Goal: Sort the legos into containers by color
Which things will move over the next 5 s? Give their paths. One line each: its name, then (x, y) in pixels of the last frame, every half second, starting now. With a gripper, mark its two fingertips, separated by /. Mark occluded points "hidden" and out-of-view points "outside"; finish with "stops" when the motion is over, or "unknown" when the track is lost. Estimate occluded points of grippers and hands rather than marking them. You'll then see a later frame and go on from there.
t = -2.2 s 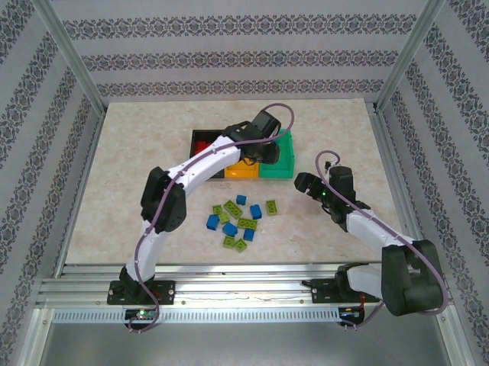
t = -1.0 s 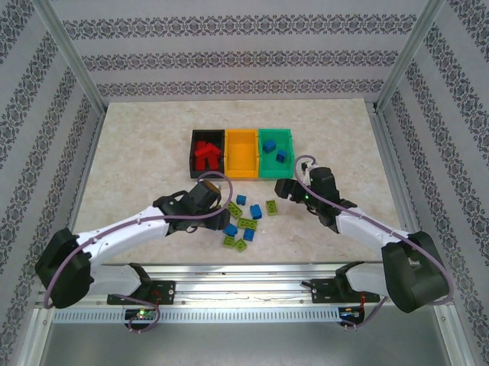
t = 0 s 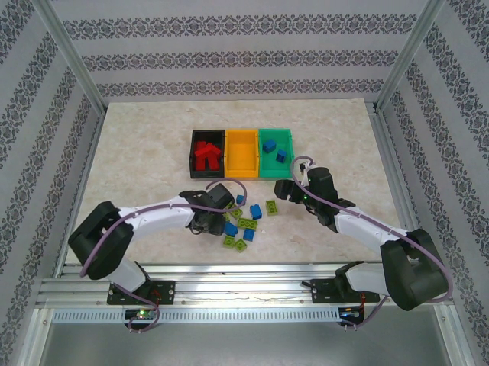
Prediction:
robot's left gripper: (206, 225)/(218, 227) (209, 222)/(217, 223) (223, 198)/(231, 199) (261, 176)/(269, 178) (274, 153)/(284, 156) (262, 158)/(278, 162) (239, 183)/(255, 187) (237, 191)/(253, 195) (236, 193)/(251, 198) (233, 196)/(244, 201) (236, 197)/(243, 200)
robot's right gripper: (277, 184)/(296, 187) (277, 184)/(295, 186) (285, 180)/(302, 185) (290, 178)/(305, 186) (289, 178)/(304, 186) stops

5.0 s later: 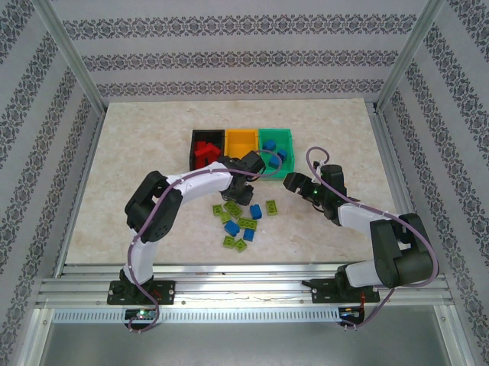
robot's left gripper: (235, 197)/(242, 200) (252, 174)/(259, 176) (271, 153)/(281, 155) (256, 164)/(273, 169) (245, 192)/(261, 197) (245, 205)/(261, 214) (245, 208)/(259, 218) (249, 208)/(258, 215) (250, 205)/(260, 212) (269, 165)/(280, 171) (263, 152)/(277, 158)

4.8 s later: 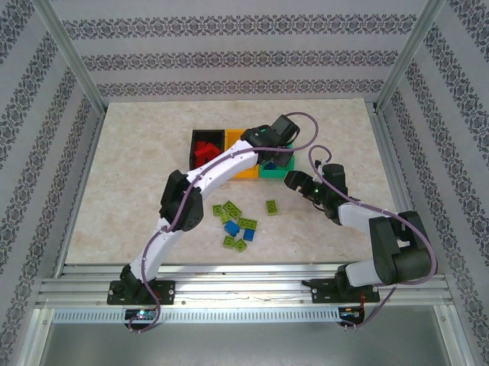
robot's left gripper: (270, 149)/(282, 156) (252, 157)/(272, 167) (234, 165)/(260, 174) (215, 202)/(239, 209) (215, 227)/(236, 234) (214, 252)/(237, 262) (219, 237)/(238, 243) (241, 235)/(256, 242) (243, 235)/(256, 241) (247, 232)/(255, 235) (262, 178)/(269, 180)
robot's right gripper: (287, 177)/(301, 185) (287, 176)/(301, 185) (287, 177)/(300, 185) (286, 177)/(300, 185) (284, 178)/(297, 186) (280, 183)/(293, 192) (279, 186)/(293, 194) (279, 186)/(293, 194) (279, 186)/(293, 194) (280, 186)/(293, 194) (288, 179)/(300, 189)

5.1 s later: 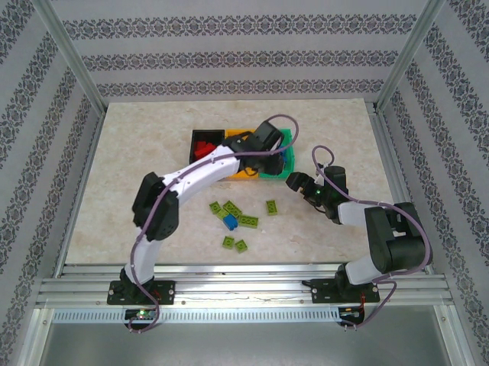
blue lego brick: (230, 222) (230, 222) (230, 222) (230, 222) (230, 222) (230, 222) hidden hidden hidden (280, 146) (280, 147)
robot's left gripper: (269, 166)/(276, 167) (272, 149)/(279, 151) (264, 153)/(283, 156) (228, 193)/(247, 198) (220, 216)/(238, 221) (225, 218)/(241, 224) (229, 222)/(240, 227) (240, 201)/(250, 204) (265, 149)/(275, 151) (264, 143)/(284, 148) (229, 169)/(249, 171)

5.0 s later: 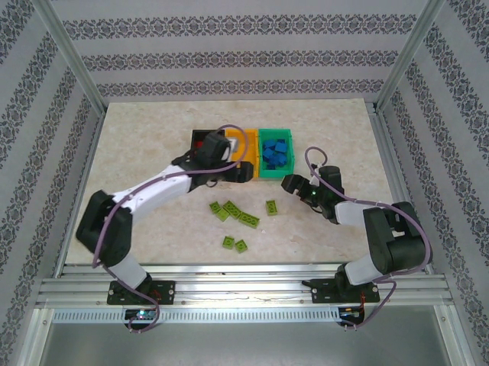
green lego brick: (271, 207) (271, 207) (271, 207) hidden hidden (241, 156) (235, 150) stops
long green lego brick: (249, 220) (249, 220) (249, 220) (249, 220) (249, 220) (249, 220) (249, 220) (249, 220) hidden hidden (240, 184)
robot's left gripper: (230, 169)/(250, 171) (195, 180)/(213, 177) (179, 190)/(196, 186) stops
robot's right gripper: (283, 181)/(297, 190) (262, 189)/(280, 190) (263, 206)/(280, 204) (265, 208)/(274, 207) (254, 184)/(261, 183) (239, 150)/(253, 149) (240, 175)/(258, 172) (245, 204)/(261, 197) (245, 226)/(260, 216) (249, 226)/(256, 221) (239, 188)/(246, 185)

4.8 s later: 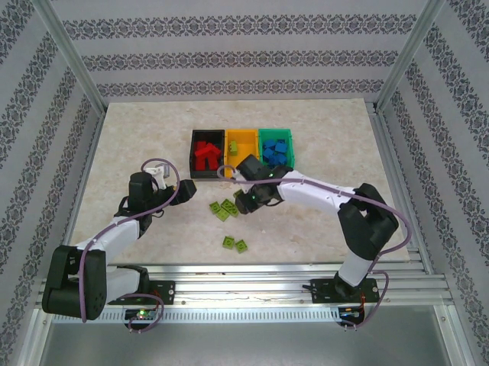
long green lego brick: (241, 199) (238, 155) hidden hidden (249, 154) stops
long green lego brick: (231, 207) (231, 207) (231, 207) (231, 207) (231, 207) hidden hidden (238, 157) stops
robot's right gripper: (242, 207)/(249, 203) (237, 160)/(245, 158) (235, 161)/(248, 158) (230, 201)/(242, 195) (228, 211)/(240, 204) (233, 208)/(241, 204) (235, 187)/(241, 185) (235, 150)/(248, 148) (230, 191)/(242, 186) (214, 209)/(227, 202) (208, 212)/(220, 204)

